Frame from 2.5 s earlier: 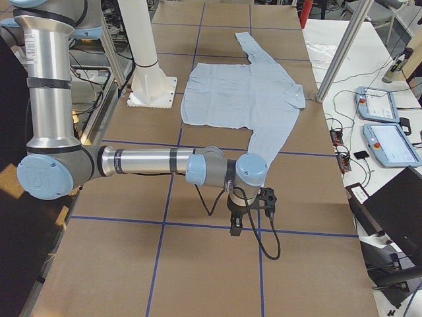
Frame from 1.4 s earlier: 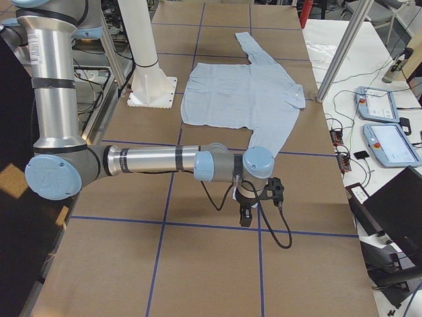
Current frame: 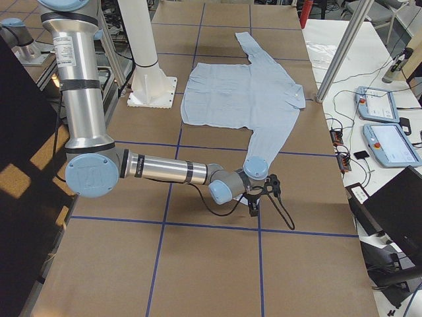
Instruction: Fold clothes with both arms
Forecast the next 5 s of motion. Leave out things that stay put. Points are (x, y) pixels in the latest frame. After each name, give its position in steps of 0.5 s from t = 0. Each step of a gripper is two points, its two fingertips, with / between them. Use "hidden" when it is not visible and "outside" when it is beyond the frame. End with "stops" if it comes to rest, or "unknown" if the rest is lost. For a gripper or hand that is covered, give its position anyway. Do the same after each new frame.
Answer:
robot's right gripper: (248, 193)/(252, 212) (246, 195)/(251, 212) (247, 195)/(251, 211) (248, 196)/(252, 211) (249, 198)/(252, 210) (249, 199)/(251, 209) (250, 199)/(252, 208) (251, 201)/(252, 203) (251, 200)/(252, 204) (250, 196)/(253, 208) (251, 198)/(254, 209)

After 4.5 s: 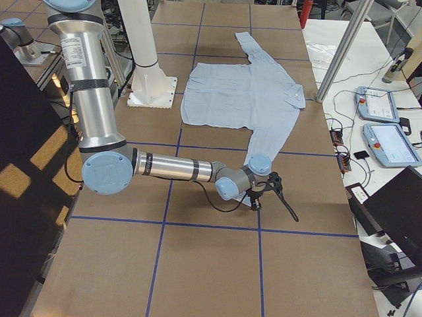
robot's right gripper: (250, 196)/(253, 208) (251, 198)/(254, 209) (253, 198)/(256, 208) (253, 200)/(255, 207) (254, 201)/(255, 205) (254, 203)/(255, 203) (256, 202)/(256, 202) (258, 202)/(258, 202) (255, 202)/(257, 209) stops

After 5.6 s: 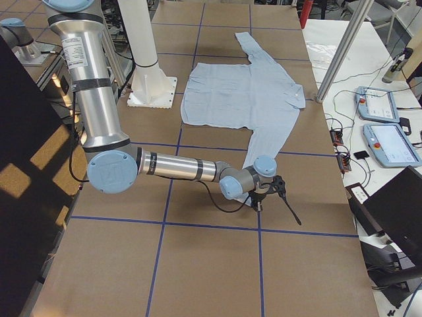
light blue long-sleeved shirt: (246, 104) (246, 104) (246, 103) (246, 101) (245, 99) (245, 96) stops
robot's right gripper: (253, 205)/(253, 207) (254, 205)/(254, 205) (260, 189)/(260, 189) (261, 150)/(261, 150) (256, 112)/(256, 112) (263, 87)/(263, 87) (269, 73)/(269, 73) (266, 68)/(266, 68) (266, 69)/(266, 69) (267, 63)/(268, 67) (267, 59)/(270, 70)

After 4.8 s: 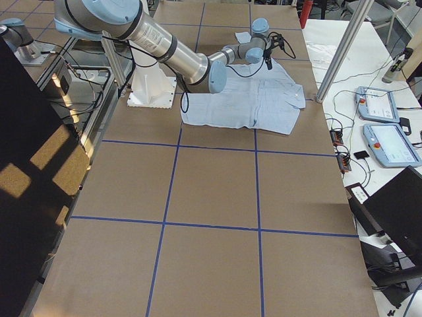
robot's left gripper: outside/(249, 2) (250, 7)/(250, 12) (244, 19)/(245, 23) (241, 25)/(243, 29) (239, 29)/(241, 34) (237, 30)/(240, 36) stops
robot's right gripper: (267, 60)/(270, 69) (268, 61)/(269, 72) (268, 69)/(269, 81) (260, 82)/(263, 94) (259, 85)/(262, 97) stops

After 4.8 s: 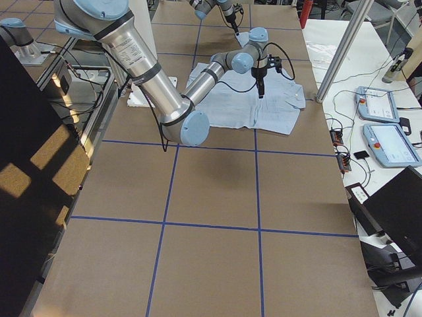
robot's left gripper: (236, 31)/(237, 35) (235, 32)/(237, 35) (236, 32)/(237, 35) (236, 34)/(237, 34) (238, 33)/(238, 33) (246, 34)/(246, 34) (262, 37)/(262, 37) (271, 56)/(271, 56) (263, 72)/(263, 73) (251, 83)/(251, 83) (248, 88)/(248, 89)
robot's right gripper: (258, 86)/(261, 98) (258, 87)/(261, 98) (258, 87)/(261, 99) (258, 87)/(261, 99) (258, 87)/(260, 99) (257, 90)/(259, 101) (254, 98)/(256, 110) (253, 107)/(255, 120) (252, 109)/(254, 122) (252, 109)/(254, 122) (249, 114)/(251, 127)

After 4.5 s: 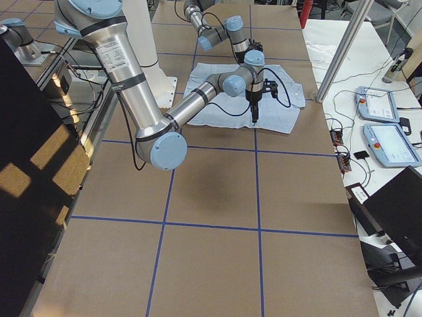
robot's left gripper: (251, 83)/(251, 83) (248, 88)/(248, 88) (245, 94)/(246, 95) (239, 95)/(240, 98) (239, 81)/(239, 84) (238, 64)/(238, 67) (227, 49)/(225, 53) (224, 45)/(222, 50) (217, 47)/(215, 52) stops
robot's right gripper: (252, 109)/(254, 122) (249, 114)/(251, 127) (249, 125)/(252, 139) (251, 127)/(254, 143) (250, 125)/(253, 140) (244, 118)/(245, 132) (236, 111)/(236, 126) (227, 108)/(226, 122) (216, 107)/(215, 120) (201, 111)/(200, 123) (192, 116)/(191, 127)

